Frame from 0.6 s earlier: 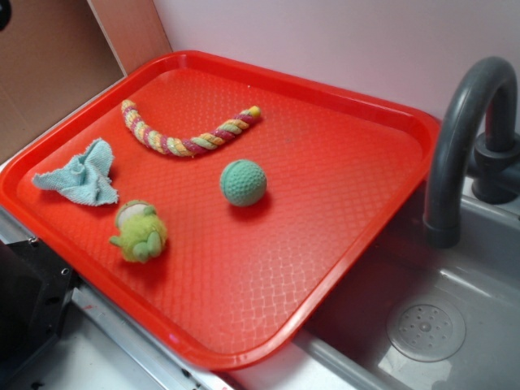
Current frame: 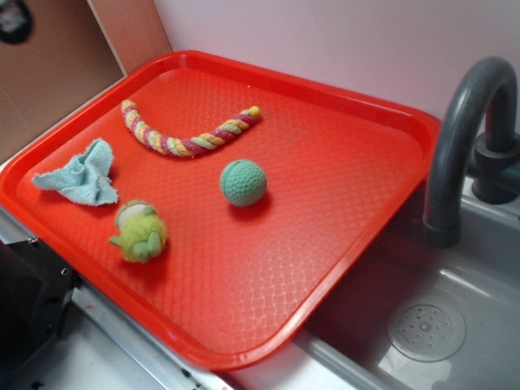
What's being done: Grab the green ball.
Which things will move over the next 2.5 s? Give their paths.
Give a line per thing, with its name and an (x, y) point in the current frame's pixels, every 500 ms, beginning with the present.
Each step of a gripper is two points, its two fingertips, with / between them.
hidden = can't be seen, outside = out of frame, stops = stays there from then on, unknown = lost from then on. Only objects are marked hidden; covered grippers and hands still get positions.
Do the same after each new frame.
robot's right gripper: outside/(25, 48) (118, 88)/(166, 103) (206, 141)/(249, 163) (234, 176)/(275, 202) (234, 190)/(274, 218) (247, 203)/(275, 225)

